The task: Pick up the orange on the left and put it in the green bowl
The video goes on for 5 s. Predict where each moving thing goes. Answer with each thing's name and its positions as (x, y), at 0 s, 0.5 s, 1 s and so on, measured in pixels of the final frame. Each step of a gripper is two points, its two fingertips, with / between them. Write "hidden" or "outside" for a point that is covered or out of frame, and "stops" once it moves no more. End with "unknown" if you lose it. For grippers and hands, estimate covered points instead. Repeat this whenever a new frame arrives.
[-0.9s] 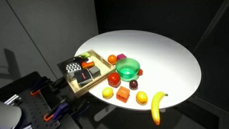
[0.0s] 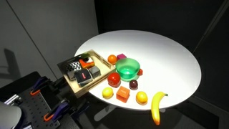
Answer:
gripper: outside outside (90, 5)/(79, 1) (100, 14)/(89, 12) (106, 27)/(96, 25) (111, 35)/(102, 32) (111, 35)/(101, 32) (112, 43)/(103, 40) (115, 50)/(106, 47) (117, 55)/(108, 51) (117, 59)/(108, 55)

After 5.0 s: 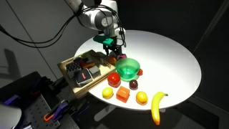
orange: (112, 59) (112, 59) (112, 56) (115, 54) (120, 57) (135, 73) (133, 73) stops
green bowl: (128, 68) (128, 68) (128, 68) (128, 68) (128, 68) (134, 70) (129, 72) stops
red strawberry: (140, 72) (140, 72) (140, 72) (140, 72) (140, 72) (144, 70) stops
gripper: (117, 59)/(108, 55) (115, 61)/(109, 58) (116, 58)/(109, 55) (118, 55)/(111, 52) (124, 58)/(116, 55) (128, 58)/(118, 53) (128, 52)/(118, 48) (126, 46)/(115, 42) (118, 42)/(107, 38) (111, 38)/(98, 34) (109, 34)/(95, 30)

